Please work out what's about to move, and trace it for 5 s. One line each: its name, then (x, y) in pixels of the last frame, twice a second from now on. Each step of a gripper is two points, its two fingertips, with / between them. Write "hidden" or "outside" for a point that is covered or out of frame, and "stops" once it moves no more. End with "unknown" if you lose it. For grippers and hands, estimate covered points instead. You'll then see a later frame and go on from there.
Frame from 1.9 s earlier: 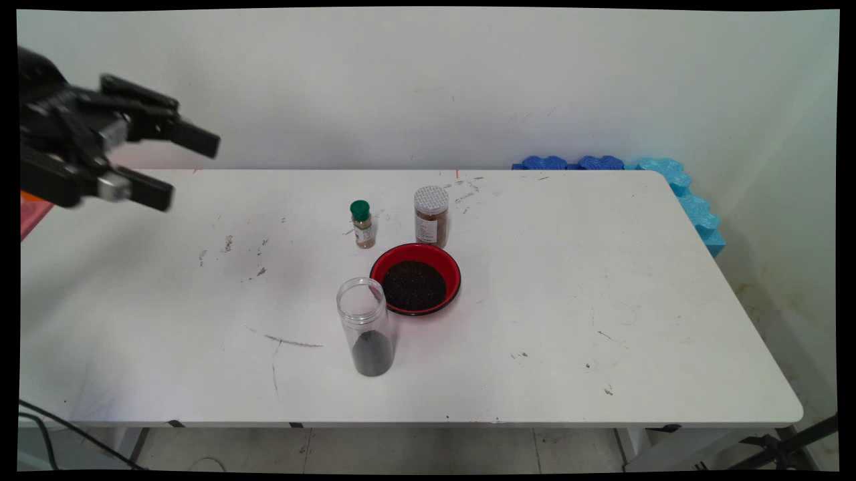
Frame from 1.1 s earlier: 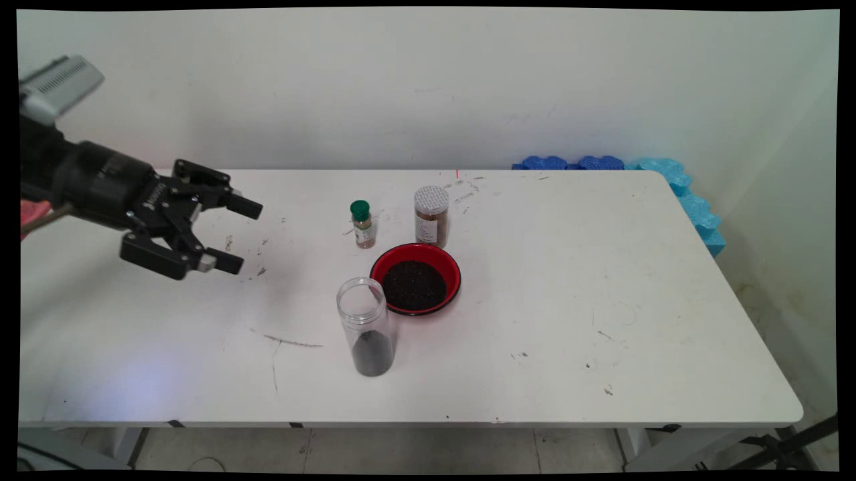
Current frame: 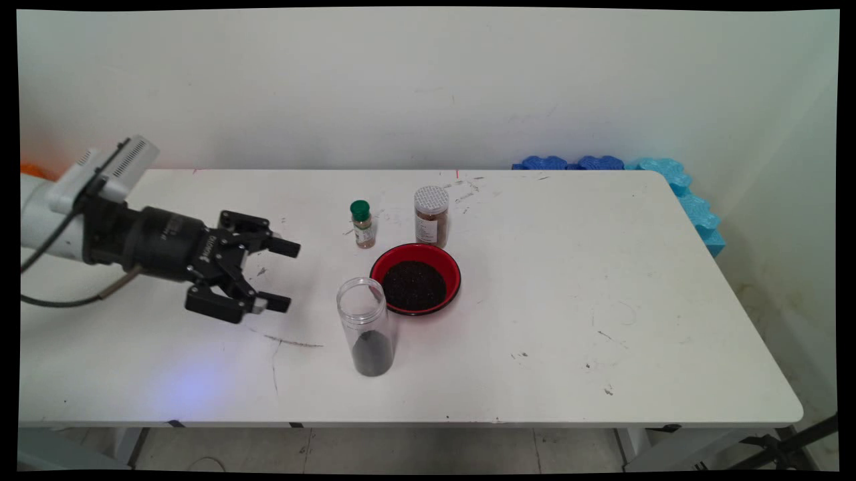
clear plastic jar with dark grains: (366, 327) (366, 327) (366, 327) (366, 327) (366, 327) (366, 327) (366, 327) (367, 328) (369, 330) (367, 321) (370, 308)
black two-finger gripper: (298, 251)/(289, 305) (322, 268)/(313, 324) (335, 278)/(327, 335) (345, 280)/(338, 338) (355, 282)/(349, 339) (363, 279)/(360, 336) (367, 276)/(364, 333) (369, 280)/(368, 330) (372, 289)/(372, 327) (371, 277)/(372, 316) (376, 260)/(377, 293)

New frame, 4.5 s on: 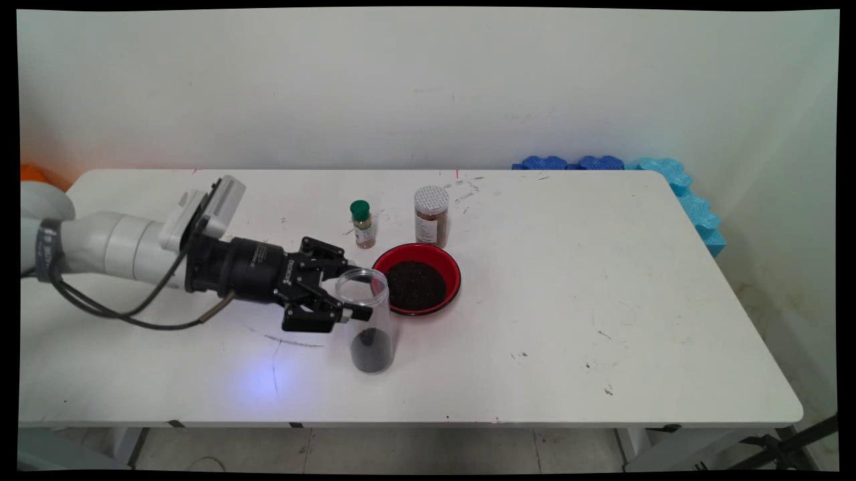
clear plastic jar with dark grains: (366, 321) (370, 307) (374, 294) (379, 286) (384, 282) (387, 283) (389, 287) (394, 291) (403, 296) (413, 293) (422, 287)
black two-finger gripper: (370, 277)/(372, 315) (376, 259)/(377, 292) (382, 242)/(382, 269) (388, 233)/(389, 251) (396, 229)/(398, 237) (397, 232)/(403, 230) (395, 240)/(407, 229) (393, 248)/(412, 231) (390, 257)/(418, 235) (391, 262)/(424, 234) (392, 264)/(426, 231)

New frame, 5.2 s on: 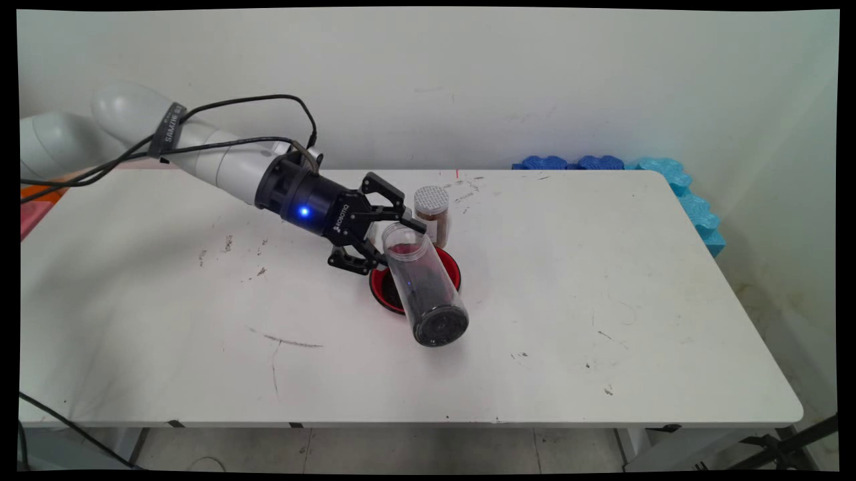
clear plastic jar with dark grains: (424, 285) (429, 278) (432, 270) (433, 266) (432, 268) (430, 271) (427, 274) (423, 274) (419, 274) (422, 262) (431, 243)
black two-finger gripper: (392, 265)/(425, 230) (392, 265)/(425, 227) (395, 263)/(426, 223) (396, 262)/(427, 222) (395, 262)/(426, 223) (394, 264)/(426, 224) (393, 263)/(425, 225) (395, 255)/(425, 221) (397, 246)/(425, 216) (405, 230)/(429, 204) (421, 204)/(439, 182)

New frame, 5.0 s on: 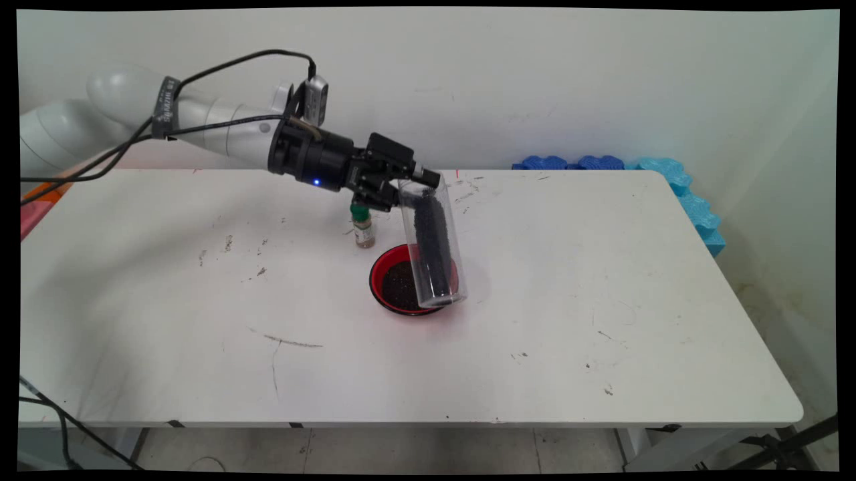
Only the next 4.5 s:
clear plastic jar with dark grains: (431, 243) (440, 233) (449, 222) (459, 214) (474, 216) (489, 232) (504, 247) (514, 263) (515, 277) (516, 286)
black two-finger gripper: (421, 204)/(439, 182) (436, 188)/(449, 174) (451, 171)/(460, 166) (466, 157)/(472, 162) (484, 155)/(489, 177) (501, 176)/(507, 203) (518, 197)/(526, 229) (530, 217)/(538, 251) (532, 233)/(539, 267) (534, 244)/(540, 278)

